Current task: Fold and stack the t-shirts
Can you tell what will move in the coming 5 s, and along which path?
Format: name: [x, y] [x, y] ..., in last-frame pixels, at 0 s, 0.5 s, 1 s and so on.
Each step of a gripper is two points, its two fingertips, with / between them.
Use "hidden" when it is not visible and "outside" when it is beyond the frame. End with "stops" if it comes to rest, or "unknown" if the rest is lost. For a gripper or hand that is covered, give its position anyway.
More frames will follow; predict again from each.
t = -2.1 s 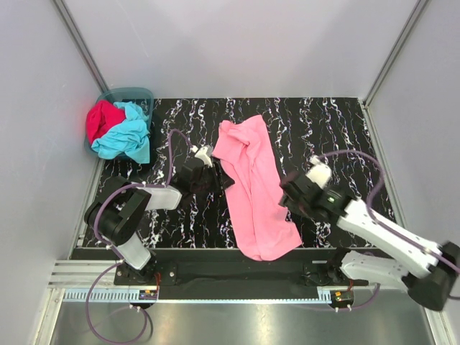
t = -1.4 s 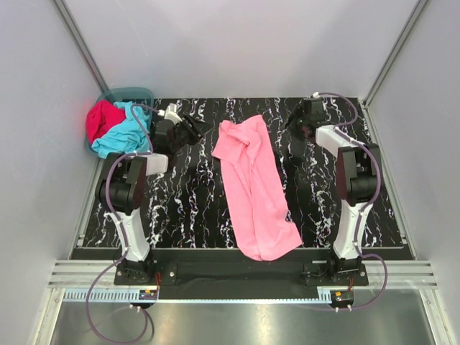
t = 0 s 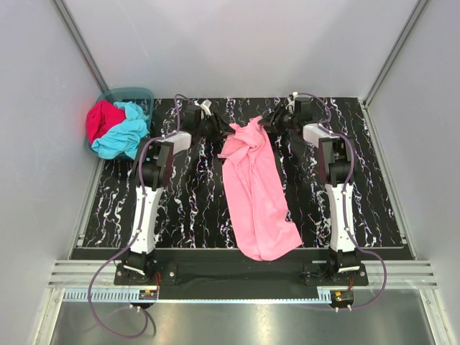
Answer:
pink t-shirt: [258, 190] [258, 190] [259, 178] [261, 171] [262, 166] stops
robot's left gripper: [229, 135]/[234, 132] [230, 135]/[230, 135] [237, 105]/[237, 105] [232, 113]/[237, 110] [224, 130]/[233, 125] [222, 122]/[231, 117] [217, 133]/[226, 127] [222, 131]/[230, 125] [235, 132]/[236, 132] [232, 129]/[236, 127] [225, 136]/[232, 131]
robot's right gripper: [259, 124]/[263, 128] [262, 131]/[262, 131] [270, 122]/[270, 122] [278, 99]/[278, 99] [275, 105]/[282, 112] [281, 104]/[288, 112] [290, 108]/[296, 115] [298, 94]/[305, 102] [303, 97]/[309, 105] [304, 105]/[309, 112] [304, 103]/[309, 110]

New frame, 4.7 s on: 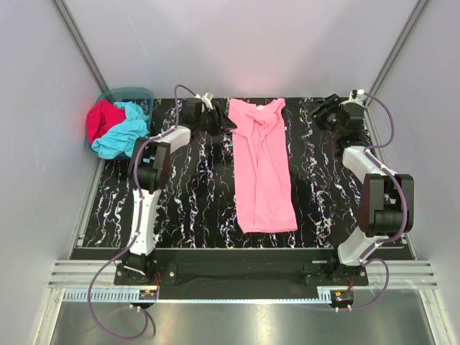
robot's left gripper: [229, 130]/[235, 126] [223, 137]/[230, 132] [225, 130]/[232, 125] [229, 129]/[229, 129] [242, 125]/[242, 125] [248, 113]/[248, 113] [266, 136]/[266, 136] [265, 143]/[276, 140] [241, 123]/[254, 119] [205, 123]/[218, 120] [221, 127]/[234, 122]
robot's right gripper: [304, 104]/[309, 111] [305, 102]/[310, 109] [307, 101]/[312, 108] [309, 99]/[313, 105] [309, 101]/[312, 107] [309, 101]/[312, 106] [309, 101]/[312, 106] [307, 103]/[311, 107] [301, 111]/[305, 116] [303, 116]/[309, 120] [306, 120]/[311, 124]

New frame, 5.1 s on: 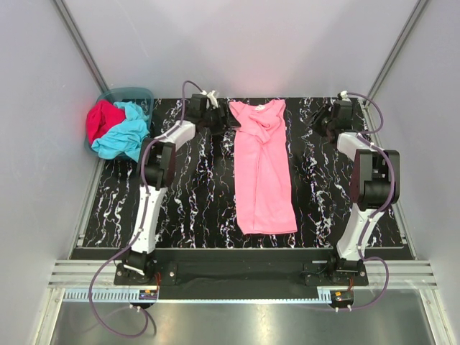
robot's left gripper: [227, 129]/[239, 125] [231, 125]/[241, 121] [231, 124]/[241, 121] [231, 122]/[241, 118] [238, 121]/[241, 120] [244, 122]/[244, 122] [262, 115]/[262, 115] [263, 120]/[275, 116] [260, 127]/[273, 122] [261, 125]/[275, 120] [236, 152]/[249, 147]
robot's right gripper: [305, 121]/[311, 125] [306, 119]/[311, 123] [304, 120]/[309, 124] [304, 119]/[308, 122] [305, 117]/[309, 120] [305, 119]/[308, 122] [304, 120]/[307, 123] [303, 123]/[306, 126] [301, 132]/[304, 134] [303, 132]/[305, 134] [302, 156]/[305, 161]

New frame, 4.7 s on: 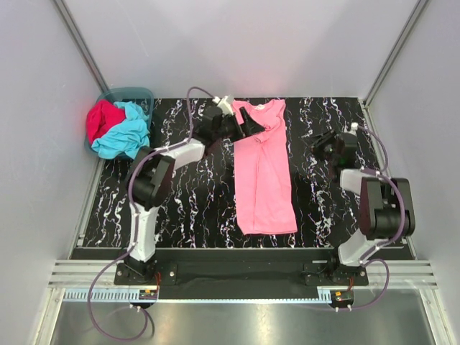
robot's left gripper: [250, 134]/[263, 128] [237, 177]/[250, 174] [230, 206]/[242, 203] [239, 217]/[249, 217] [235, 222]/[245, 222] [226, 217]/[238, 219] [222, 217]/[237, 219] [215, 212]/[232, 215] stops
robot's right gripper: [304, 139]/[306, 142] [303, 161]/[308, 167] [300, 188]/[308, 197] [299, 169]/[307, 178] [280, 108]/[287, 115] [275, 129]/[282, 135] [270, 124]/[277, 129] [269, 116]/[276, 121] [257, 115]/[264, 119] [260, 126]/[268, 130] [264, 132]/[264, 132]

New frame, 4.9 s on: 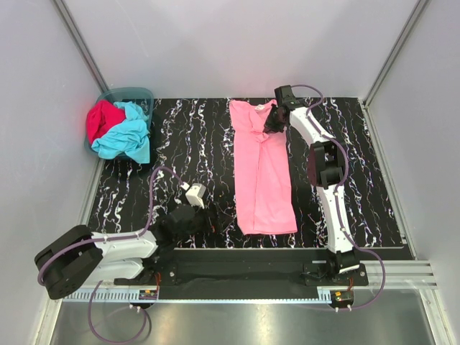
robot's left gripper: [215, 214]/[233, 217] [216, 215]/[234, 219] [217, 217]/[235, 221] [218, 216]/[235, 220] [218, 216]/[235, 220] [218, 216]/[235, 220] [218, 217]/[235, 221] [220, 219]/[237, 223] [221, 220]/[238, 225] [221, 222]/[238, 227] [223, 222]/[241, 228]
robot's right gripper: [265, 132]/[265, 132] [259, 132]/[259, 132] [240, 130]/[244, 131] [248, 127]/[255, 129] [266, 122]/[273, 124] [266, 125]/[273, 127] [269, 128]/[269, 128] [273, 119]/[273, 119] [283, 125]/[283, 125] [294, 126]/[302, 131] [269, 117]/[279, 121]

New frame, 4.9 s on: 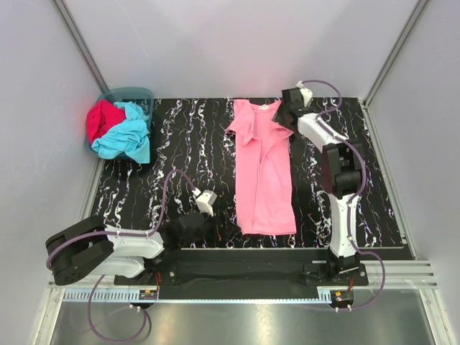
robot's left gripper: [223, 222]/[240, 228] [224, 223]/[241, 228] [225, 223]/[242, 228] [224, 223]/[240, 229] [222, 220]/[239, 225] [223, 169]/[240, 166] [221, 144]/[234, 135] [229, 129]/[241, 119] [225, 135]/[237, 127] [226, 128]/[238, 119] [232, 125]/[234, 124]
robot's right gripper: [276, 120]/[287, 125] [233, 122]/[245, 122] [240, 142]/[251, 140] [222, 140]/[232, 136] [226, 135]/[236, 131] [277, 103]/[290, 105] [294, 143]/[303, 146] [301, 146]/[310, 149] [301, 148]/[310, 152] [305, 150]/[313, 153] [308, 151]/[315, 153]

